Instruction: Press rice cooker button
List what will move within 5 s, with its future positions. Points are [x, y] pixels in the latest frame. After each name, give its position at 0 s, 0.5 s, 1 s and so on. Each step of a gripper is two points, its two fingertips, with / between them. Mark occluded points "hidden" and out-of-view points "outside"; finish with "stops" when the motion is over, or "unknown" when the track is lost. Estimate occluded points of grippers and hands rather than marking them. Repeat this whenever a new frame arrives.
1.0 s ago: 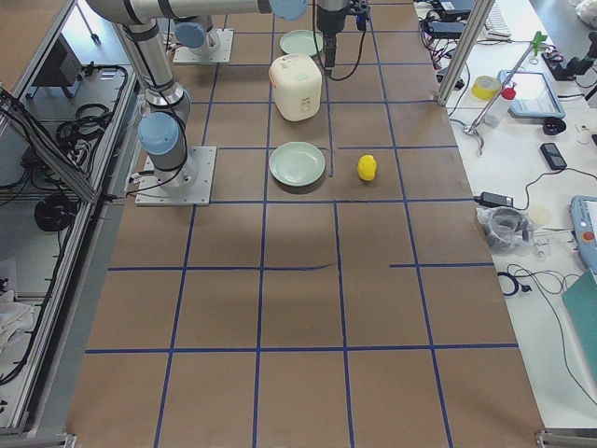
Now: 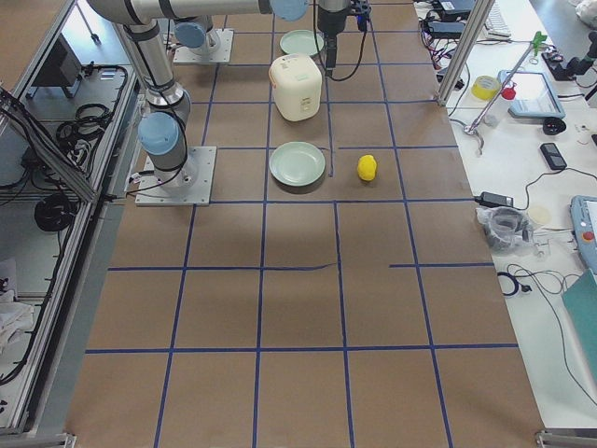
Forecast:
robot gripper: [329, 76]/[329, 74] [328, 76]/[328, 74] [328, 76]/[328, 74] [320, 67]/[320, 66] [312, 63]/[312, 61] [308, 67]/[308, 65] [304, 71]/[304, 69] [301, 74]/[301, 72] [302, 76]/[302, 74] [302, 77]/[302, 75] [306, 63]/[306, 61]

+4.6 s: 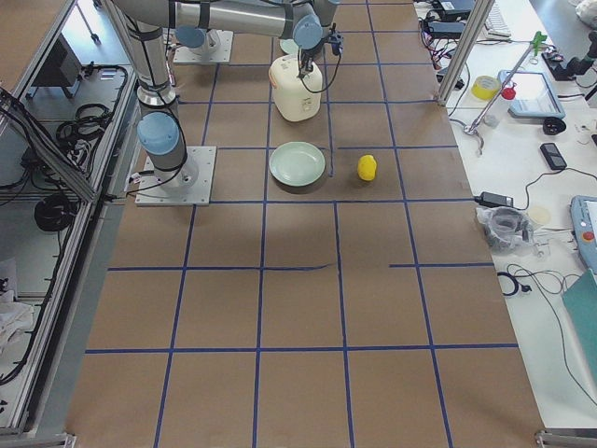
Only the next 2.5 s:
cream rice cooker: [296, 87] [296, 81] [296, 76] [295, 74] stops
robot gripper: [302, 77]/[302, 76] [307, 61]/[307, 59] [312, 44]/[312, 42] [320, 59]/[320, 57] [329, 73]/[329, 71] [331, 77]/[331, 75]

